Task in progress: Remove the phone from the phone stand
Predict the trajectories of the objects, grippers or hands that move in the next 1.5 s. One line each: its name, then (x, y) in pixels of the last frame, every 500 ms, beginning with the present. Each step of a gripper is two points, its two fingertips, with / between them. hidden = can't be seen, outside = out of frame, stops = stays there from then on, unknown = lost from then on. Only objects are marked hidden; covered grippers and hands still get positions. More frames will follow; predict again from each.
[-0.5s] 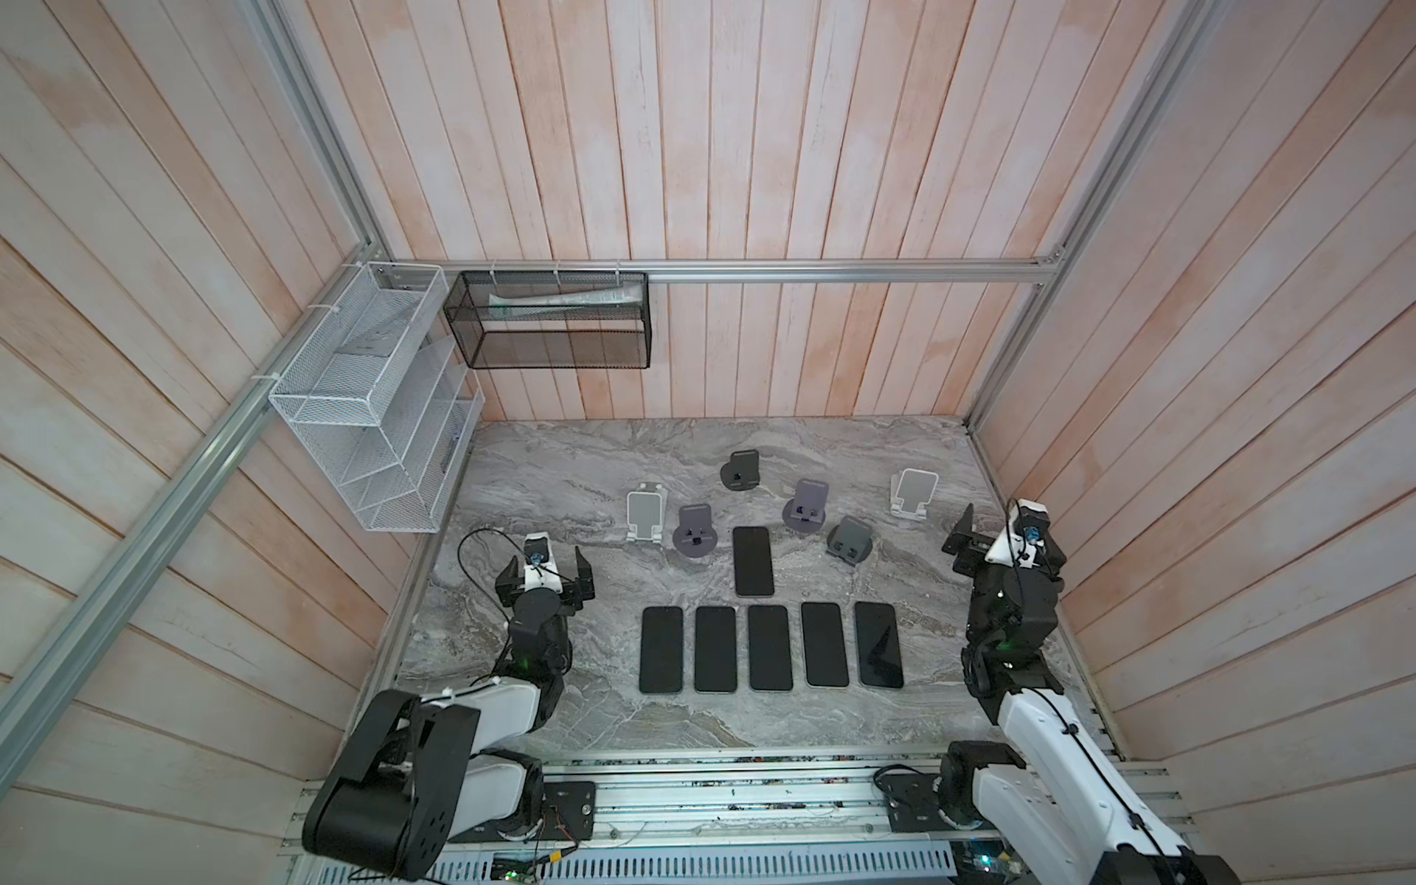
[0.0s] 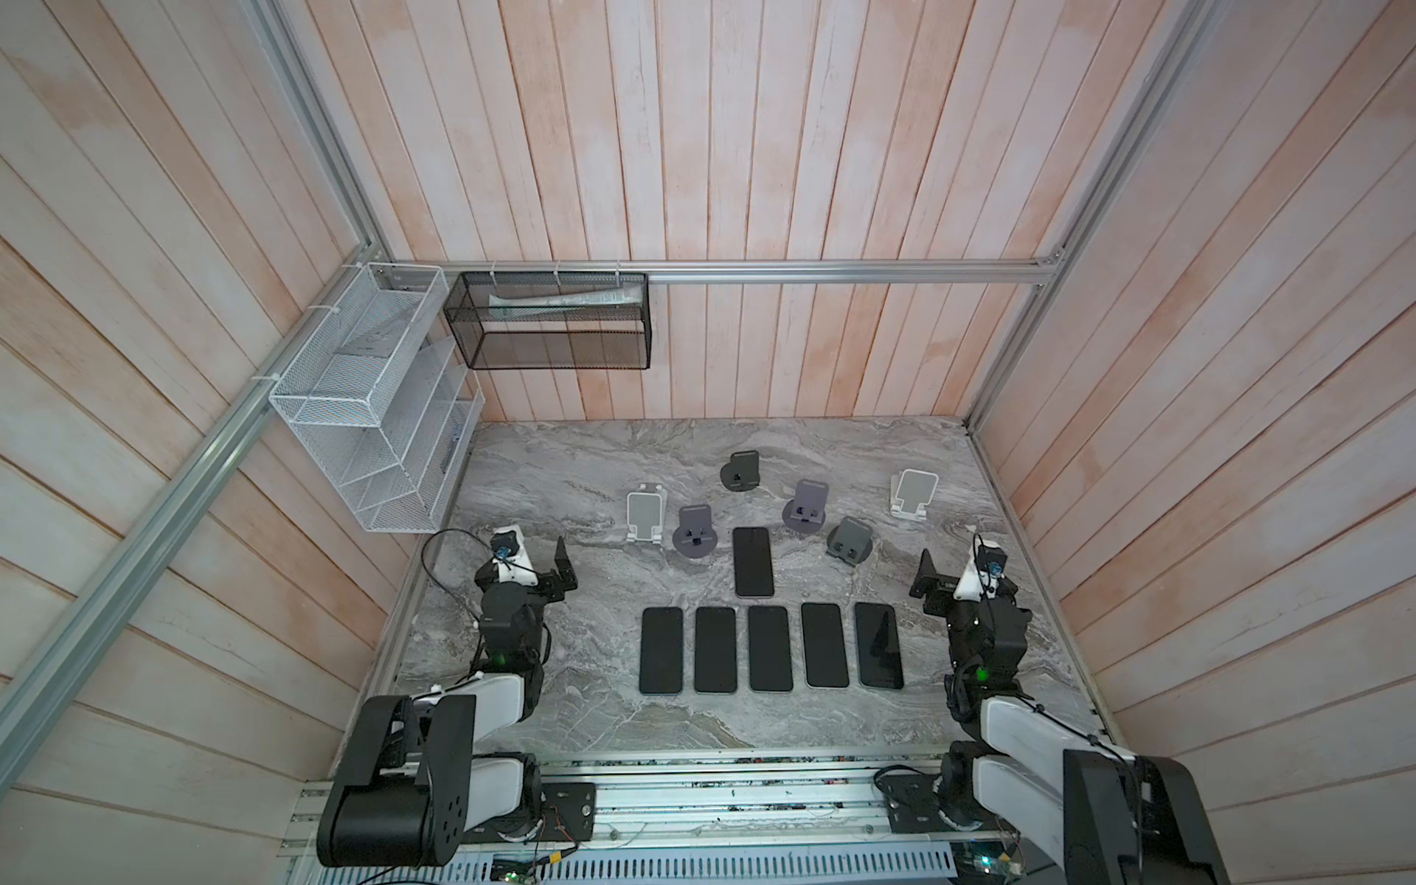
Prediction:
right gripper: (923, 546)/(993, 555) (914, 544)/(984, 552) (914, 520)/(981, 530) (904, 529)/(970, 535)

